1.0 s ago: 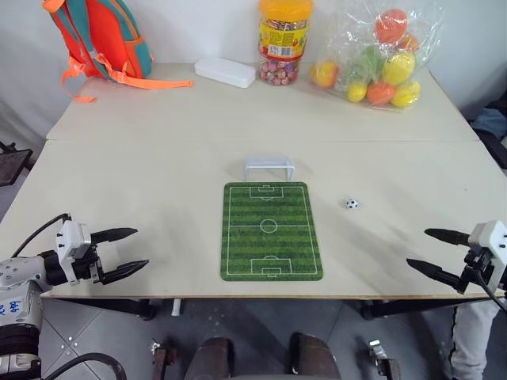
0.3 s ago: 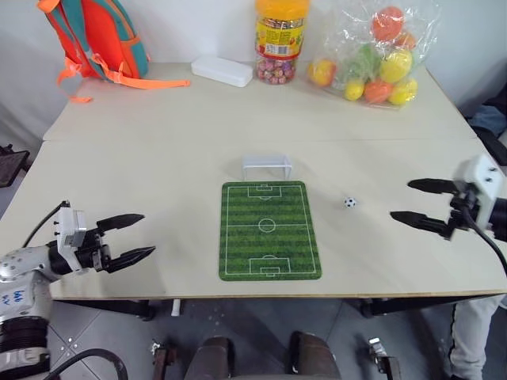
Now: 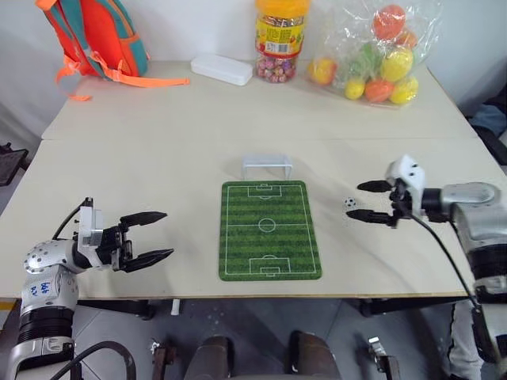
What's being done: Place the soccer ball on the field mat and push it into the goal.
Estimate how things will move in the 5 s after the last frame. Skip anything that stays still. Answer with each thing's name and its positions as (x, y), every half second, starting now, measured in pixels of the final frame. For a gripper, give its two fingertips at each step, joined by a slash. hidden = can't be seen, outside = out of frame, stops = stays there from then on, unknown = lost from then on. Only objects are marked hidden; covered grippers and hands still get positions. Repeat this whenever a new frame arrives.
small black and white soccer ball: (350, 203) (343, 200) (306, 193) hidden hidden hidden hidden (322, 169) (289, 211) (267, 248) (257, 260)
left gripper: (167, 215)/(174, 250) (163, 222)/(170, 260) (161, 217)/(169, 254) (161, 216)/(170, 253) (158, 216)/(169, 252) (157, 215)/(169, 252) (158, 214)/(169, 250) (164, 215)/(173, 253) (166, 220)/(174, 258) (167, 233)/(173, 271) (167, 240)/(173, 280)
right gripper: (356, 187)/(345, 213) (345, 195)/(340, 207) (342, 198)/(341, 201) (335, 187)/(331, 193) (329, 177)/(322, 187) (322, 173)/(318, 181) (323, 175)/(318, 183) (303, 159)/(301, 170) (269, 200)/(268, 213) (246, 239)/(246, 251) (237, 251)/(237, 264)

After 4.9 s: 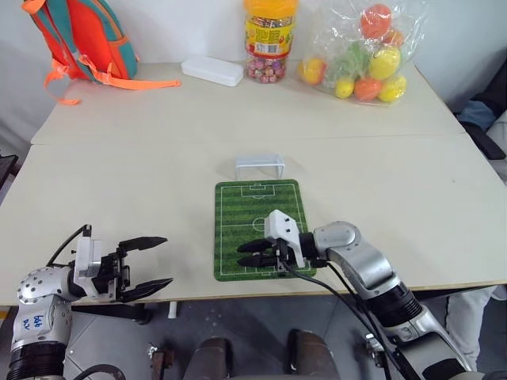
small black and white soccer ball: (257, 258) (257, 268) (257, 269) (257, 267) (257, 268) (257, 268) (255, 257) (252, 239) (250, 208) (257, 174) (270, 166)
left gripper: (168, 239)/(173, 279) (166, 241)/(172, 281) (165, 239)/(172, 279) (165, 238)/(172, 277) (166, 236)/(174, 275) (170, 239)/(175, 278) (173, 240)/(177, 279) (174, 242)/(178, 281) (174, 236)/(178, 276) (174, 217)/(179, 254) (167, 206)/(177, 237)
right gripper: (237, 249)/(237, 262) (238, 259)/(238, 272) (236, 260)/(237, 275) (235, 259)/(236, 282) (238, 253)/(239, 274) (267, 262)/(268, 269) (270, 260)/(270, 263) (264, 240)/(264, 243) (269, 204)/(269, 207) (286, 193)/(285, 196) (330, 207)/(328, 216)

